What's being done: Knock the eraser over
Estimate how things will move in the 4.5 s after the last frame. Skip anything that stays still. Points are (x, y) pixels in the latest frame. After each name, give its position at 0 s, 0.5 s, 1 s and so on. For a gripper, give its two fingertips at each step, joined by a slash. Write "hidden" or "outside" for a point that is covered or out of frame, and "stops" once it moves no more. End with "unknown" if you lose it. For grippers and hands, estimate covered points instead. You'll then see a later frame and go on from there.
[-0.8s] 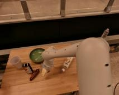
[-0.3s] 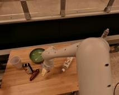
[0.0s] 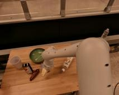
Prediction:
black eraser with white stripes: (28, 68) (28, 68) (28, 68) (28, 68) (28, 68) (28, 68) (28, 68) (28, 68) (21, 74) (17, 77)
robot's right gripper: (52, 70)/(44, 78) (52, 70)/(44, 78) (52, 70)/(44, 78) (52, 70)/(45, 78) (50, 72)/(47, 75) (47, 69)/(47, 70) (41, 71)/(40, 72) (31, 73)/(31, 74) (28, 70)/(28, 71) (38, 68)/(38, 68)

